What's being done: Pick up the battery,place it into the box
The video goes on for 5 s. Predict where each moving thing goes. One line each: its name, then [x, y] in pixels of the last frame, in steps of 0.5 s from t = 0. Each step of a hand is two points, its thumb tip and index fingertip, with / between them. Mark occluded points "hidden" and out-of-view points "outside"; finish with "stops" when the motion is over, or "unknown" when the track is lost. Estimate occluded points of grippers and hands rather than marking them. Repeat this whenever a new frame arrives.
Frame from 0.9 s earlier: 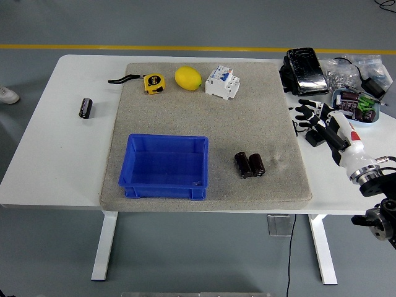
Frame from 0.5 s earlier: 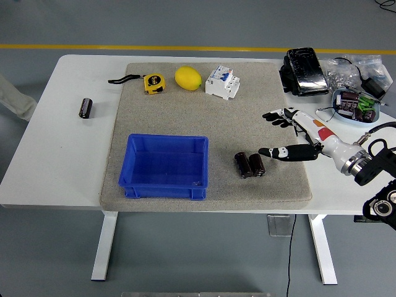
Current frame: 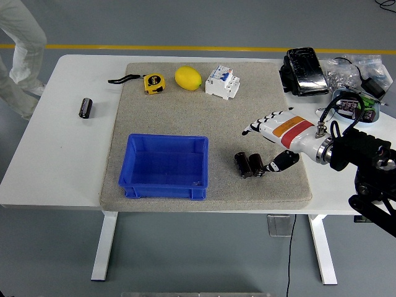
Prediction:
short black cylindrical battery: [257, 165] [257, 165] [257, 165] [258, 165] [258, 165] [258, 167] [259, 166] [241, 157] [188, 158] [168, 165] [170, 179]
white and black robot hand: [263, 169]/[243, 134] [263, 178]/[243, 148] [260, 180]/[242, 152] [263, 178]/[246, 150] [264, 179]/[250, 153] [262, 182]/[252, 156] [259, 180]/[254, 156] [242, 171]/[236, 145] [190, 172]/[183, 146] [176, 169]/[167, 139] [202, 159]/[185, 122]

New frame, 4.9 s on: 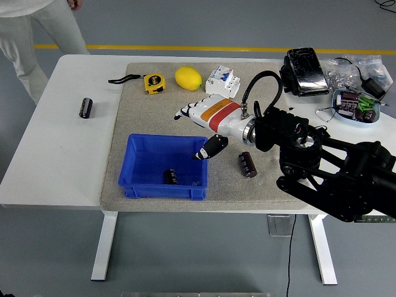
short black cylindrical battery: [171, 179] [165, 180] stops
long black cylindrical battery: [247, 165] [247, 165] [247, 165] [247, 165] [248, 165] [236, 157] [210, 153] [183, 153] [177, 174] [183, 171] [180, 172]
white and black robot hand: [193, 158]/[175, 119] [237, 166]/[223, 135] [245, 176]/[232, 147] [248, 180]/[234, 152] [251, 180]/[240, 152] [239, 172]/[229, 144] [215, 168]/[202, 139] [189, 170]/[173, 140] [189, 166]/[167, 124] [207, 132]/[202, 86] [249, 113]/[260, 84]

